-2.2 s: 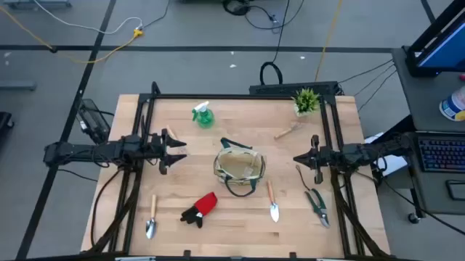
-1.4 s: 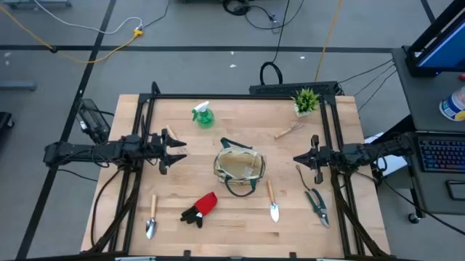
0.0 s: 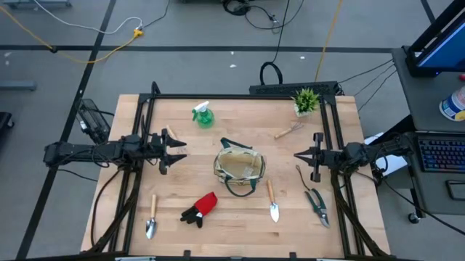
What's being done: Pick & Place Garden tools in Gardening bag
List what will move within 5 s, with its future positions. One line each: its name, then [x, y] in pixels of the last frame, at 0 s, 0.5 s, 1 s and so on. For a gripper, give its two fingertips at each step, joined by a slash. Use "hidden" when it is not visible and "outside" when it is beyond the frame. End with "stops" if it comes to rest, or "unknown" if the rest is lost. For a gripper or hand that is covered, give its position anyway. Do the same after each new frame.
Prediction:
robot's left gripper: [186, 145]/[186, 156] [186, 144]/[186, 155] [181, 138]/[178, 146] [185, 150]/[182, 160] [194, 181]/[196, 191] [191, 198]/[196, 207] [192, 197]/[197, 207] [194, 187]/[202, 202] [200, 192]/[208, 206] stops

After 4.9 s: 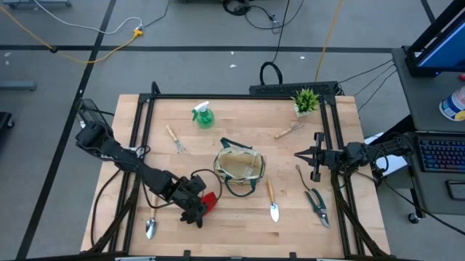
red and black glove: [200, 210] [200, 210] [199, 212] [198, 213] [196, 213] [195, 213] [194, 212] [200, 203] [219, 183] [237, 163] [243, 161]
robot's left gripper: [199, 195]/[208, 209] [200, 196]/[210, 210] [199, 197]/[209, 212] [199, 198]/[208, 213] [200, 199]/[207, 212] [203, 204]/[204, 206] [203, 206]/[205, 208] [211, 195]/[212, 197] [234, 155]/[234, 158] [254, 151]/[254, 154] [257, 154]/[257, 157]

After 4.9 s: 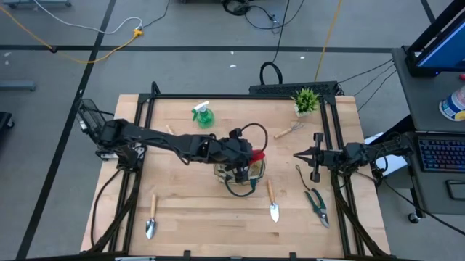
red and black glove: [243, 161] [243, 162] [243, 162] [246, 165] [239, 167] [237, 168] stops
robot's left gripper: [257, 153]/[258, 157] [257, 154]/[257, 157] [257, 154]/[257, 157] [260, 158]/[260, 161] [249, 161]/[249, 164] [247, 163]/[247, 166] [247, 161]/[247, 166] [247, 161]/[246, 166] [247, 157]/[246, 170] stops

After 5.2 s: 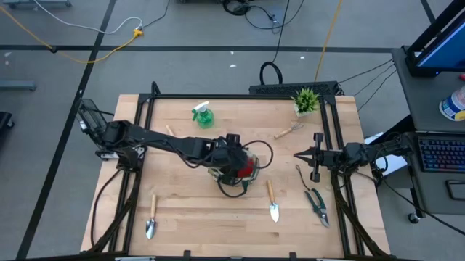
robot's left gripper: [245, 153]/[244, 167] [236, 144]/[237, 159] [218, 133]/[222, 147] [207, 106]/[215, 118] [200, 94]/[209, 104] [197, 91]/[206, 100] [191, 92]/[200, 99] [195, 99]/[204, 105] [192, 103]/[200, 110] [196, 109]/[203, 116] [199, 111]/[202, 115]

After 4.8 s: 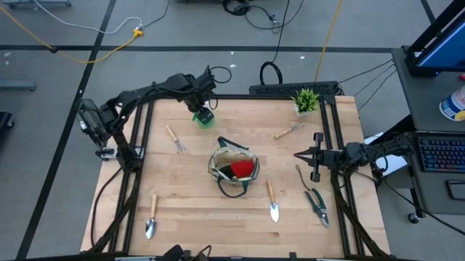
green spray bottle: [204, 116] [205, 116] [205, 112] [208, 115] [216, 135] [224, 156] [224, 159] [219, 161] [218, 165] stops
robot's left gripper: [198, 110]/[204, 117] [200, 113]/[201, 114] [197, 107]/[198, 108] [195, 111]/[196, 112] [207, 130]/[207, 132] [210, 152]/[210, 154] [214, 155]/[214, 157] [210, 156]/[211, 158] [211, 161]/[211, 163] stops

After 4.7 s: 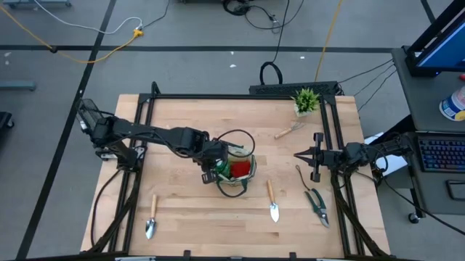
robot's left gripper: [213, 163]/[214, 165] [213, 163]/[214, 165] [212, 161]/[215, 171] [211, 157]/[214, 170] [210, 151]/[214, 164] [205, 140]/[210, 151] [199, 131]/[205, 142] [198, 130]/[205, 141] [197, 129]/[204, 140] [185, 125]/[195, 133] [169, 120]/[181, 125]

